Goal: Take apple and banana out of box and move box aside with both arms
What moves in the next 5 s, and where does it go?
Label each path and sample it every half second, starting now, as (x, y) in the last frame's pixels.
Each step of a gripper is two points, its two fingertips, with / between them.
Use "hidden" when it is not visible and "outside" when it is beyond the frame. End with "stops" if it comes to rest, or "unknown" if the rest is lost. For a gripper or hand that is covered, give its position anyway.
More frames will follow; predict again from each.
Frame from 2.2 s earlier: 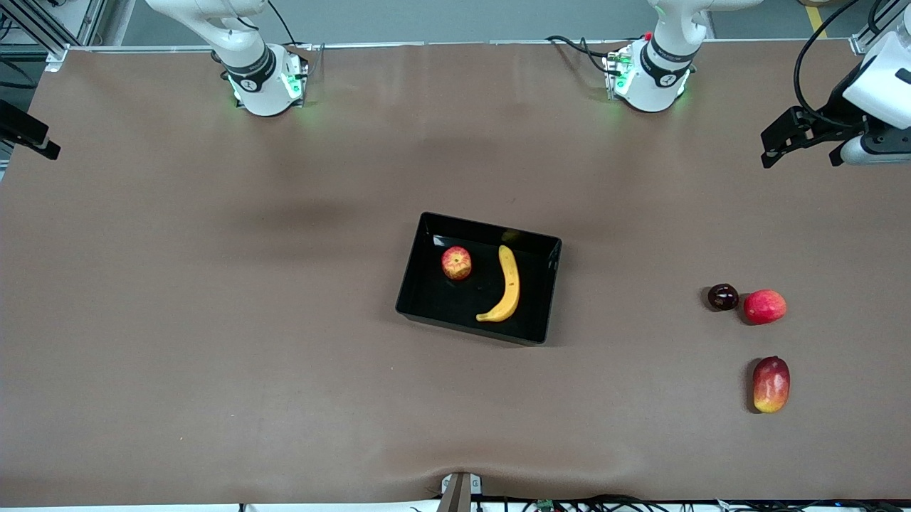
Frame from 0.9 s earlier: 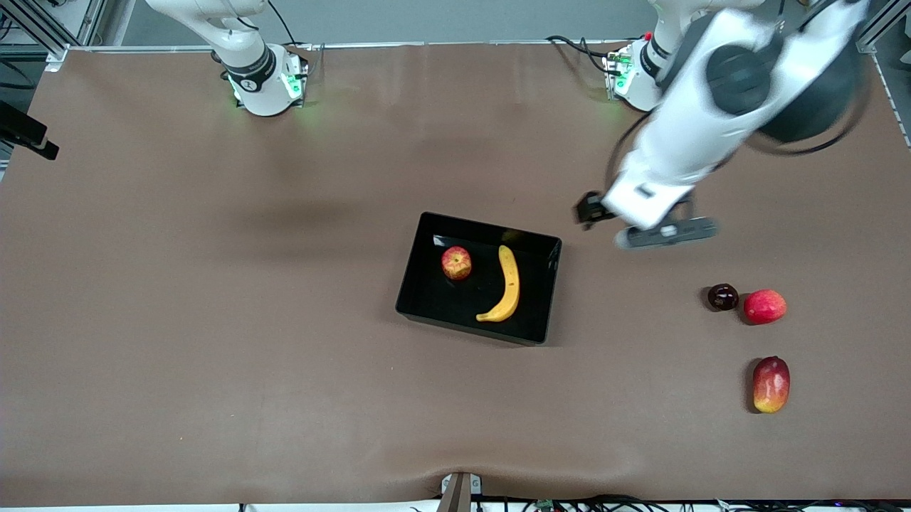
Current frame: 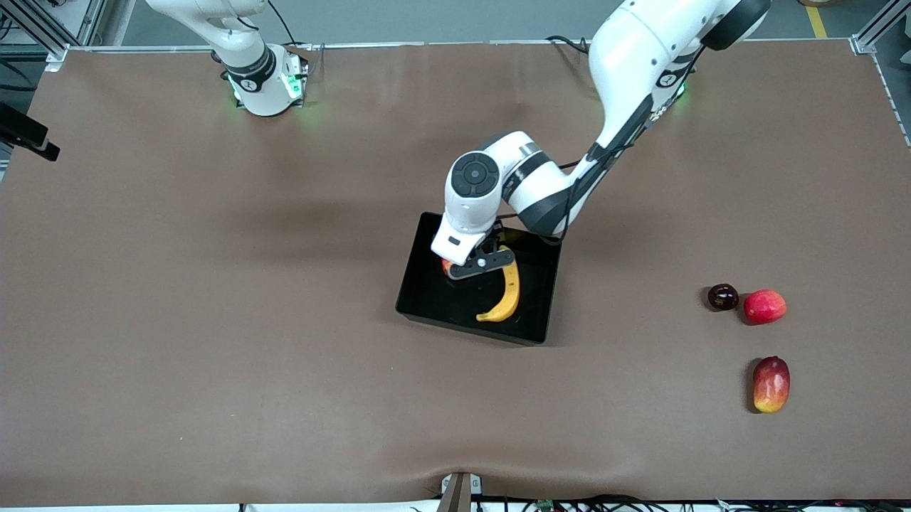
red-yellow apple: (457, 263) (457, 263) (457, 263) (478, 278) (554, 311) hidden hidden hidden hidden (705, 331) (705, 331)
robot's left gripper: (448, 255)/(485, 244) (441, 261)/(476, 251) (440, 264)/(465, 256) (443, 278)/(472, 269) (544, 307)/(577, 299) (616, 329)/(648, 322) (644, 336)/(673, 331) (671, 329)/(700, 326) (688, 325)/(721, 325) (672, 326)/(716, 329) (586, 295)/(631, 295)
robot's right gripper: outside/(55, 155) outside/(55, 155) outside/(58, 159) (1, 157)/(61, 162) (5, 160)/(65, 165) stops

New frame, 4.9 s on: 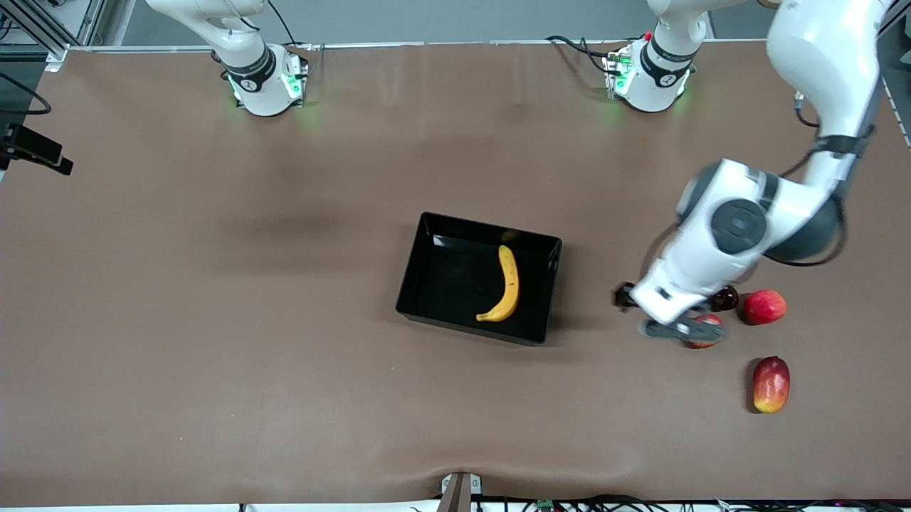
yellow banana: (504, 287) (504, 287) (504, 287) (504, 287) (497, 291) (491, 296) (552, 311) (650, 345) (705, 375) (711, 379) (716, 382)
robot's left gripper: (621, 306)/(667, 308) (499, 258)/(541, 259) (486, 264)/(523, 266) (496, 271)/(525, 272) (501, 276)/(515, 277) (496, 277)/(512, 277) (558, 287)/(576, 287) (653, 318)/(673, 321) (714, 358)/(733, 363) (736, 375)/(754, 383) (726, 369)/(743, 375)
robot's right gripper: (9, 164)/(68, 169) (9, 164)/(68, 169) (9, 164)/(68, 169) (9, 164)/(68, 169) (9, 164)/(68, 169) (11, 164)/(69, 169) (41, 169)/(96, 172) (130, 190)/(179, 189) (245, 229)/(291, 235) (346, 248)/(389, 257) (389, 260)/(427, 267)

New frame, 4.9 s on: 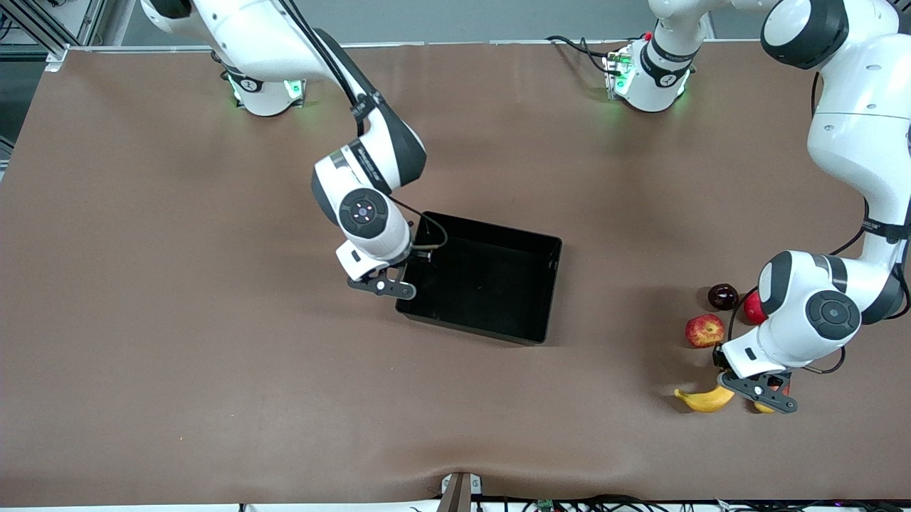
black box: (480, 279) (480, 279) (478, 283) (407, 296) (299, 283) (228, 272) (212, 261) stops
robot's left gripper: (726, 370)/(743, 377) (730, 363)/(765, 376) (739, 349)/(788, 366) (789, 291)/(851, 295) (818, 218)/(892, 216) (802, 190)/(872, 187) (801, 178)/(868, 175) (793, 179)/(859, 176) stops
robot's right gripper: (385, 256)/(424, 263) (407, 268)/(424, 271) (407, 276)/(409, 276) (329, 285)/(332, 286) (224, 286)/(227, 287) (141, 263)/(144, 263) (132, 258)/(134, 258) (132, 258)/(141, 258) (86, 287)/(126, 284) (42, 298)/(97, 290) (40, 203)/(99, 199)

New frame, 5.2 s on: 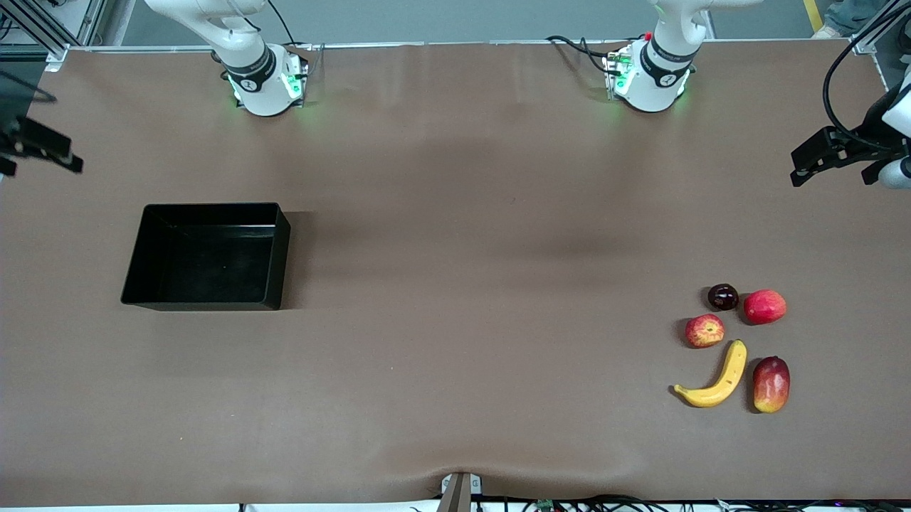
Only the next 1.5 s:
robot's left gripper: (794, 182)/(861, 180) (791, 183)/(857, 180) (785, 187)/(850, 185) (777, 190)/(841, 188)
robot's right gripper: (18, 171)/(80, 168) (4, 148)/(64, 150) stops

